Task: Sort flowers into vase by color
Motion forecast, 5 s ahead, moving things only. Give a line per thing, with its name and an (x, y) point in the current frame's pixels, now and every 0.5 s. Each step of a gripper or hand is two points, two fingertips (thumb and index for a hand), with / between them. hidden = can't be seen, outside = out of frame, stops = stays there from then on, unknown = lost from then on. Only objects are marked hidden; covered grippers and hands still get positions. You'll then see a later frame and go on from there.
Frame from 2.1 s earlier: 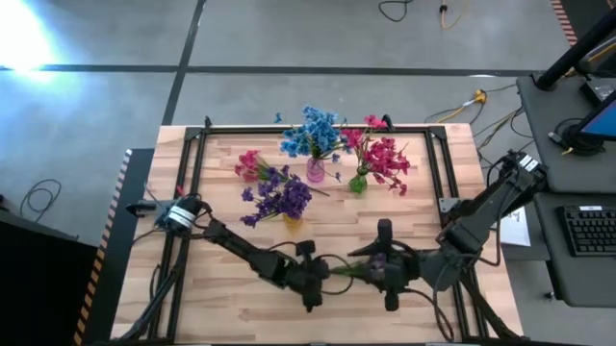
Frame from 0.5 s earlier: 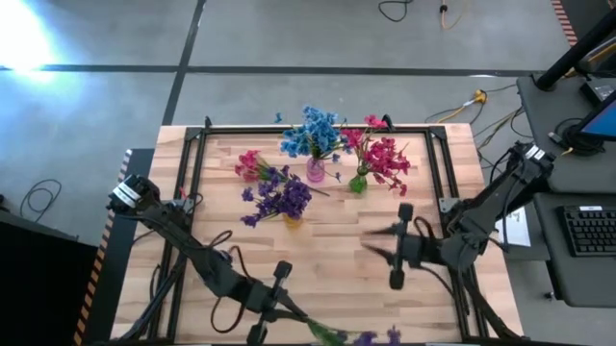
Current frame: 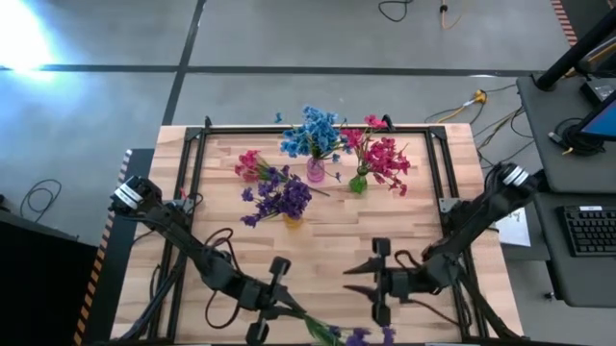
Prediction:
purple flower bunch: (344, 333) (346, 315) (353, 305) (356, 294) (374, 247) (374, 236) (364, 220) (363, 219) (363, 219) (362, 218) (358, 213)
robot's left gripper: (305, 316)/(305, 316) (311, 299)/(311, 299) (314, 290)/(314, 290) (315, 280)/(315, 284) (288, 262)/(286, 280) (276, 267)/(277, 280) (274, 244)/(279, 257) (263, 218)/(274, 232) (266, 219)/(279, 240) (266, 216)/(281, 234) (267, 209)/(282, 227)
robot's right gripper: (344, 284)/(344, 273) (313, 301)/(314, 276) (312, 306)/(312, 286) (312, 286)/(312, 286) (343, 233)/(343, 233) (348, 235)/(348, 235) (336, 214)/(336, 214) (334, 221)/(334, 221) (334, 220)/(334, 220) (334, 219)/(334, 219) (335, 211)/(335, 211)

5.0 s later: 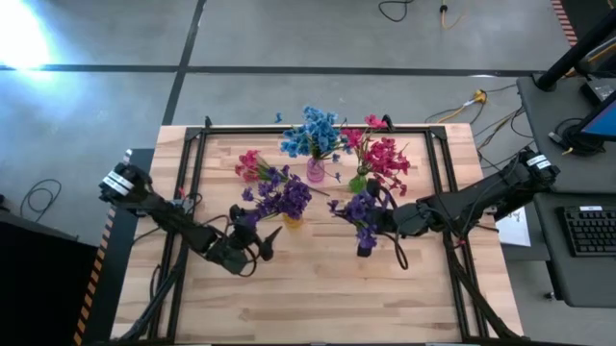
purple flower bunch: (358, 213) (352, 207) (349, 205) (345, 200) (342, 196) (343, 192) (340, 191) (326, 190) (307, 195) (299, 199) (296, 200)
hand on the right: outside outside outside outside outside outside outside outside outside (16, 20)/(24, 26) (37, 65)/(46, 71)
robot's left gripper: (267, 209)/(282, 227) (277, 210)/(290, 228) (281, 208)/(294, 226) (284, 206)/(296, 224) (286, 204)/(298, 222) (288, 207)/(298, 221) stops
robot's right gripper: (335, 211)/(335, 211) (331, 207)/(331, 207) (326, 210)/(326, 210) (318, 203)/(318, 203) (316, 203)/(316, 203) (313, 195)/(313, 195) (312, 195)/(312, 195) (302, 195)/(302, 195) (288, 202)/(288, 202) stops

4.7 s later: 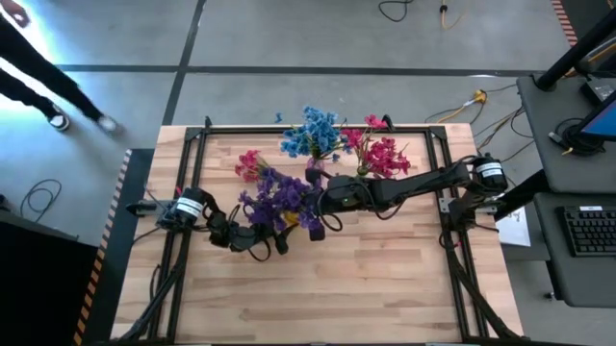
hand on the left: outside outside (50, 218)/(54, 228) outside outside (99, 301)/(108, 308) (36, 255)/(40, 264) outside outside outside outside
hand on the right: (16, 20)/(24, 26) (51, 95)/(60, 101) (76, 160)/(86, 163) (63, 182)/(74, 178) (56, 195)/(67, 188) (53, 228)/(64, 228) (73, 223)/(81, 229) (76, 169)/(74, 177) outside outside outside
robot's right gripper: (285, 207)/(285, 207) (283, 203)/(283, 203) (284, 207)/(284, 201) (293, 212)/(293, 200) (295, 207)/(295, 201) (294, 202)/(294, 202) (292, 204)/(292, 203) (290, 205)/(290, 205) (290, 206)/(290, 206) (290, 211)/(291, 202) (294, 217)/(294, 203)

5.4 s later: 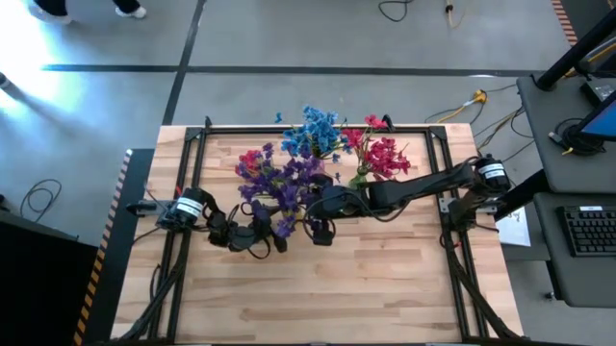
robot's left gripper: (286, 206)/(297, 221) (285, 207)/(295, 222) (281, 209)/(290, 223) (272, 210)/(278, 225) (267, 207)/(273, 222) (265, 206)/(272, 223) (257, 191)/(265, 207) (260, 189)/(264, 205) (259, 188)/(262, 205) (253, 194)/(257, 211) (249, 193)/(254, 210)
robot's right gripper: (298, 218)/(298, 204) (303, 219)/(304, 204) (312, 221)/(312, 205) (321, 223)/(321, 207) (323, 222)/(323, 206) (325, 222)/(324, 206) (325, 222)/(325, 206) (325, 222)/(324, 206) (325, 222)/(325, 206) (326, 222)/(327, 206) (338, 223)/(339, 208)

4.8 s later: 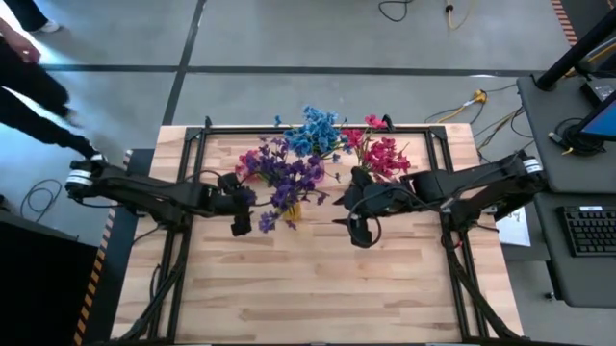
hand on the right: (25, 58)/(35, 62) (11, 126)/(20, 138) outside outside outside outside outside outside outside outside outside
robot's left gripper: (248, 194)/(253, 211) (246, 183)/(252, 200) (233, 160)/(242, 177) (237, 140)/(246, 157) (247, 127)/(254, 144) (255, 133)/(259, 149) (266, 151)/(269, 165) (271, 167)/(272, 181) (272, 169)/(273, 180) (271, 173)/(271, 176) (268, 174)/(268, 176)
robot's right gripper: (333, 220)/(333, 205) (345, 236)/(343, 222) (350, 247)/(346, 232) (355, 249)/(350, 233) (355, 249)/(350, 233) (354, 249)/(350, 233) (351, 248)/(347, 232) stops

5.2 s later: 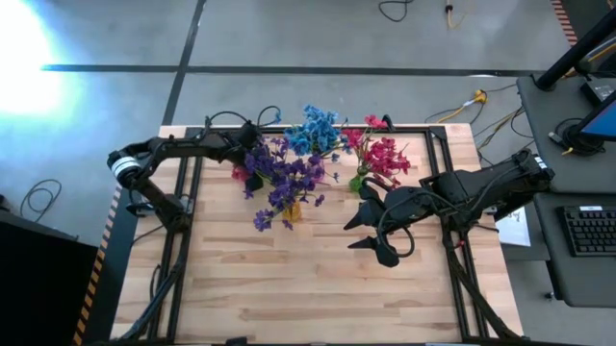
pink flower bunch: (264, 170) (255, 166) (243, 163) (232, 160) (218, 146) (206, 118) (204, 114) (212, 118) (247, 131) (268, 133) (274, 140)
robot's left gripper: (267, 173)/(267, 174) (261, 172)/(261, 174) (248, 166)/(248, 167) (237, 163)/(238, 165) (223, 147)/(223, 148) (207, 115)/(208, 116) (209, 97)/(211, 98) (229, 109)/(230, 111) (262, 115)/(263, 117) (287, 132)/(287, 134) (291, 147)/(291, 149)
robot's right gripper: (349, 246)/(345, 231) (349, 247)/(345, 231) (349, 247)/(345, 231) (349, 247)/(345, 231) (346, 242)/(343, 225) (345, 235)/(342, 218) (340, 219)/(339, 202) (340, 202)/(340, 183) (348, 172)/(351, 150) (335, 156)/(342, 130) (324, 162)/(328, 140)

